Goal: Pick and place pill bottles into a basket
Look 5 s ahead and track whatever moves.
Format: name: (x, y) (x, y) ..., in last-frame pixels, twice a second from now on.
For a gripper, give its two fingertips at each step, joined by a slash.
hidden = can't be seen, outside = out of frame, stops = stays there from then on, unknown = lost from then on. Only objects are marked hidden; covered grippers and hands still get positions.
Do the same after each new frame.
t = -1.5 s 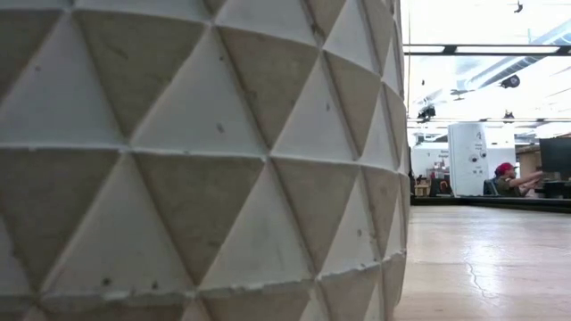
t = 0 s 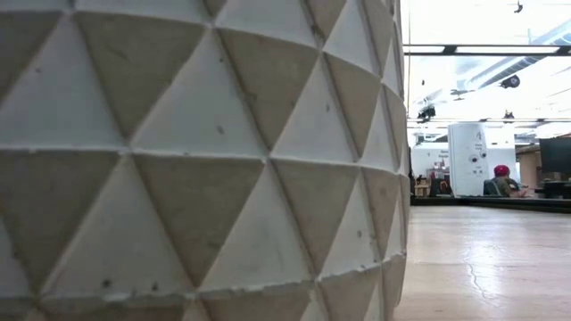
robot's left gripper: outside outside (245, 22)/(249, 14) (261, 60)/(264, 57) (276, 89)/(278, 88) (278, 116)/(279, 116) (278, 137)/(278, 138) (281, 142)/(281, 144) (281, 143)/(281, 144) (279, 163)/(279, 165) (281, 158)/(280, 160)

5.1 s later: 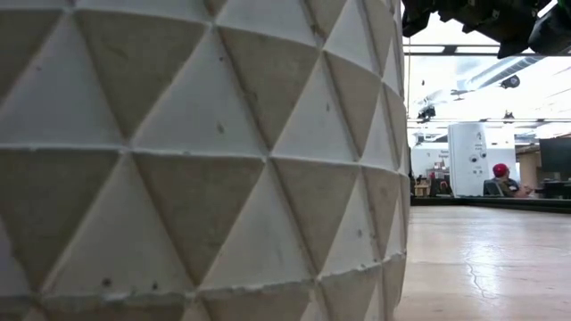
robot's left gripper: (279, 159)/(278, 161) (277, 159)/(276, 161) (274, 161)/(272, 164) (288, 136)/(288, 139) (300, 82)/(302, 79) (288, 44)/(288, 38) (251, 20)/(243, 7) (209, 12)/outside outside outside outside

